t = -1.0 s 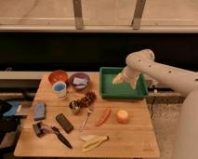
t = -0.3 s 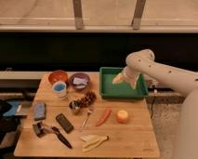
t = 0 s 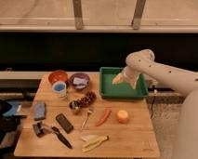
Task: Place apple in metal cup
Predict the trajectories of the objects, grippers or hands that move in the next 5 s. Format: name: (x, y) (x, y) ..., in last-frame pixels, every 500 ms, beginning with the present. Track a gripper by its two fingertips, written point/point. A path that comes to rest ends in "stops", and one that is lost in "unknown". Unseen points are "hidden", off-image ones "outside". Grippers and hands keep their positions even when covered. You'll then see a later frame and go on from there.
red-yellow apple: (123, 116) (123, 116) (123, 116) (123, 116) (123, 116) (123, 116) (123, 116) (123, 116) (123, 116) (122, 113) (121, 103)
robot's right gripper: (117, 82)/(136, 87) (117, 82)/(136, 87) (117, 82)/(136, 87) (117, 82)/(136, 87) (117, 86)/(137, 88) (119, 97)/(139, 98) (117, 108)/(138, 107) (117, 117)/(138, 115) (116, 116)/(134, 115) (120, 116)/(127, 116) (124, 106)/(125, 106)

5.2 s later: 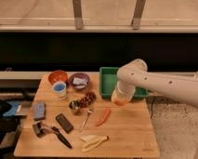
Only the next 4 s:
red-yellow apple: (120, 99) (103, 89) (90, 88) (89, 89) (81, 92) (76, 97) (74, 100) stops
robot's right gripper: (122, 100)/(123, 100) (105, 89)/(107, 89) (92, 88)/(93, 88) (91, 88)/(93, 88) (84, 90)/(85, 90) (77, 97)/(78, 96) (73, 102)/(79, 98) (69, 105)/(83, 96) (69, 105)/(84, 96)

